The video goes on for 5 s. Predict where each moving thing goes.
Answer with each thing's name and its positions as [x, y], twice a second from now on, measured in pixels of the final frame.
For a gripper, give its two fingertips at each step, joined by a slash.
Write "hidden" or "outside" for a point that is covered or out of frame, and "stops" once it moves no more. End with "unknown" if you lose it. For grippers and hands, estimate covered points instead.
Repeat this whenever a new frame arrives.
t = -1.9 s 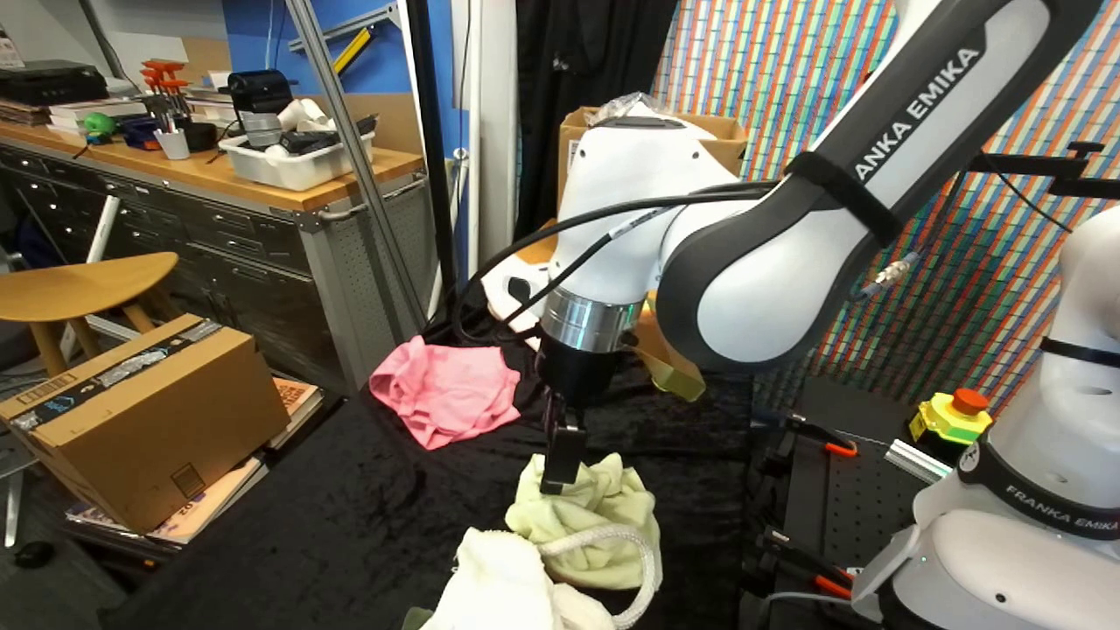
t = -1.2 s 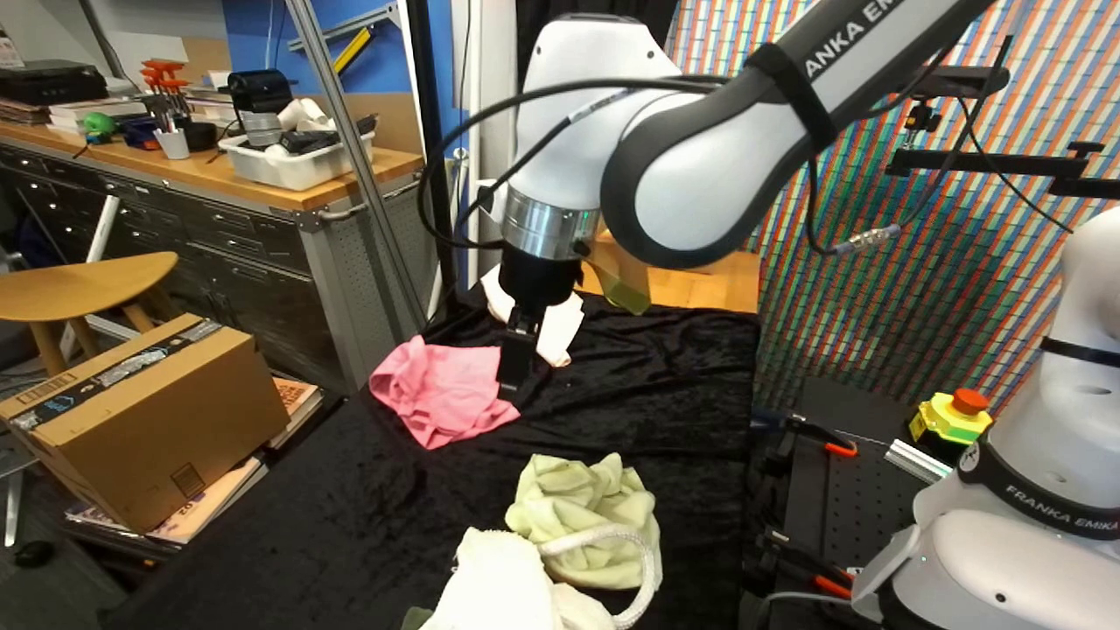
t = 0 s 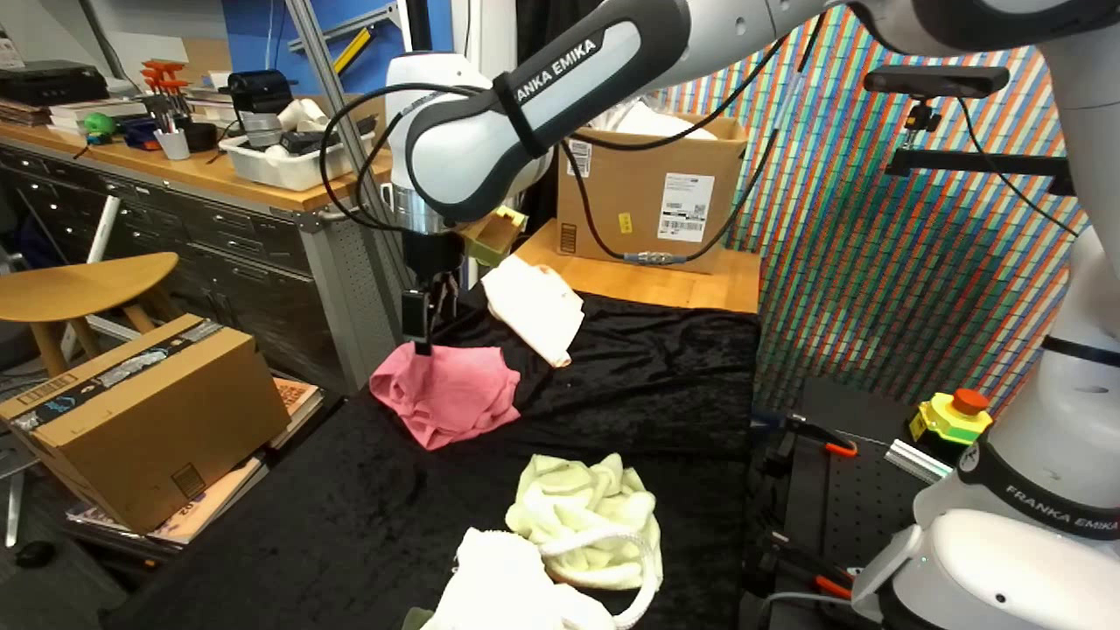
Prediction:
pink cloth: [445, 392] [445, 392] [445, 392] [444, 392] [444, 390] [443, 389] [473, 370] [506, 349] [551, 363] [582, 476] [571, 533]
gripper: [447, 319]/[426, 351] [427, 332]/[401, 363] [427, 348]/[398, 378] [426, 351]/[397, 380] [421, 356]/[408, 369] [418, 353]/[415, 355] [420, 307]/[418, 309] [474, 262]/[473, 264] [543, 293]/[543, 296] [572, 439]/[575, 445] [550, 542]/[551, 549]

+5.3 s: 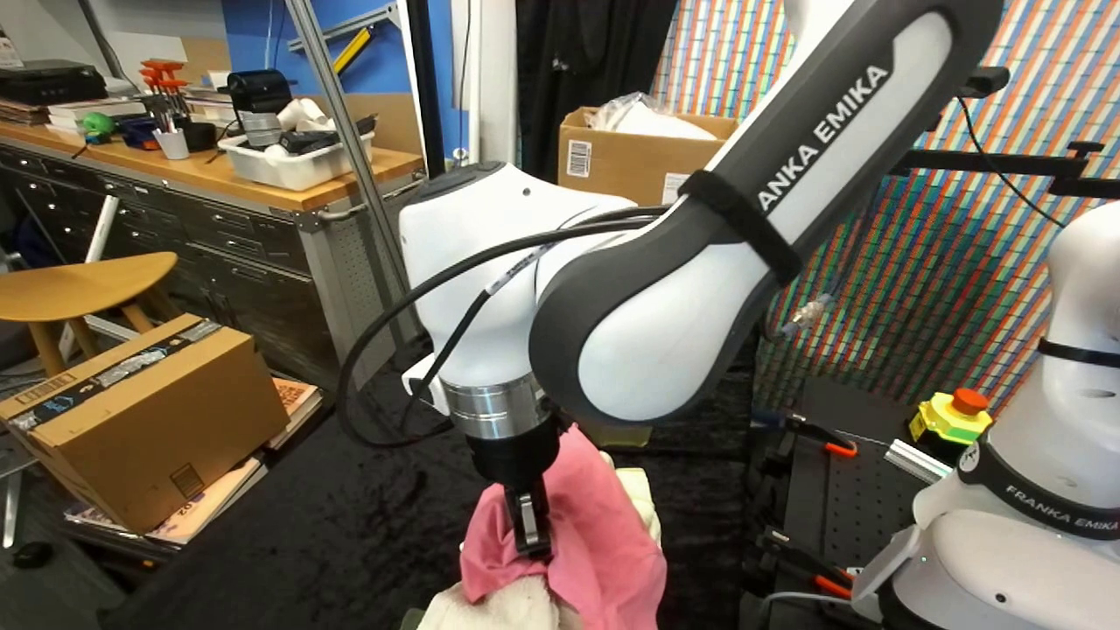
gripper: [538, 541]/[539, 548] [522, 509]/[529, 553] [521, 440]/[535, 503] [526, 359]/[536, 410] [543, 270]/[538, 304] [553, 250]/[544, 279] [542, 255]/[529, 279] [531, 262]/[514, 282] [532, 260]/[512, 276] [539, 268]/[516, 282] [542, 274]/[518, 286]

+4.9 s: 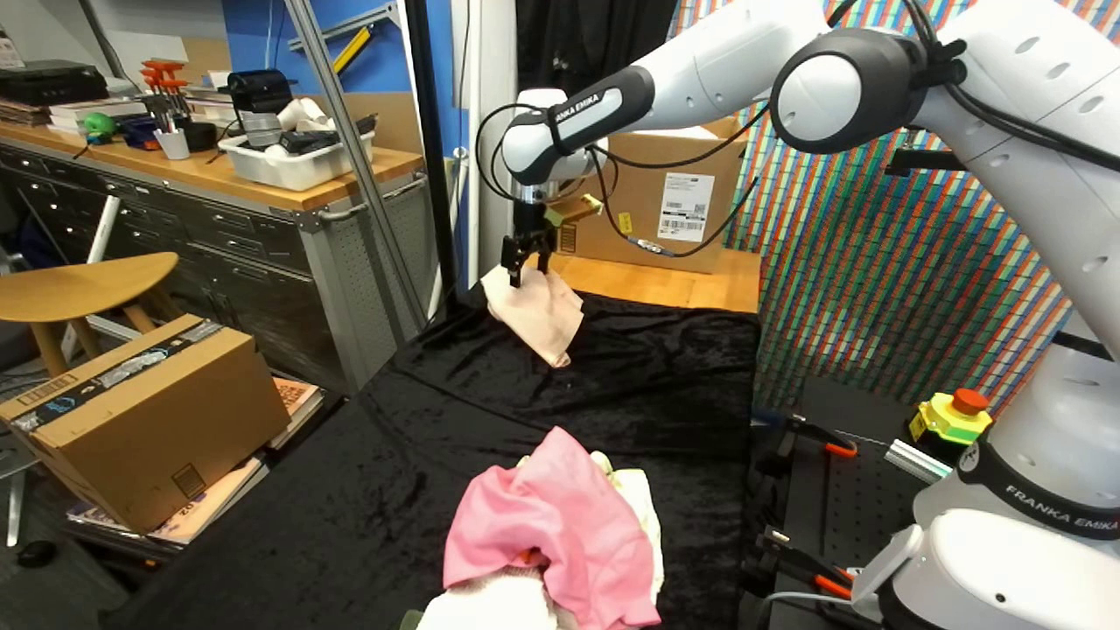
pale peach cloth: [534, 308] [534, 311] [533, 314] [530, 316] [527, 314] [528, 306] [531, 300] [534, 313] [541, 357] [546, 434] [538, 480]
gripper: [543, 272]/[518, 286] [535, 285]/[509, 296] [525, 294]/[498, 302] [519, 302]/[506, 305] [511, 299]/[508, 299] [511, 282]/[508, 282] [523, 269]/[522, 269] [526, 272]/[525, 273] [533, 317]/[533, 321] [537, 409]/[539, 416] [526, 475]/[528, 484]

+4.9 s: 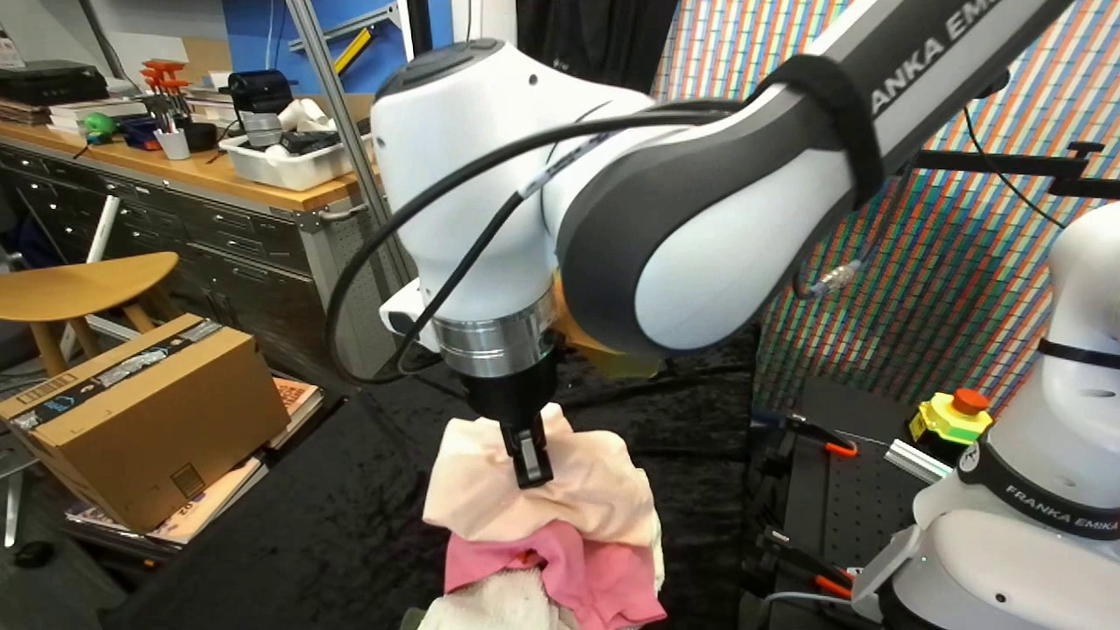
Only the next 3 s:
gripper: [530, 470]/[532, 478] [505, 476]/[512, 514] [530, 419]/[542, 490] [591, 303]/[597, 357] [698, 273]/[707, 318] [773, 284]/[788, 327] [775, 261]/[788, 298]

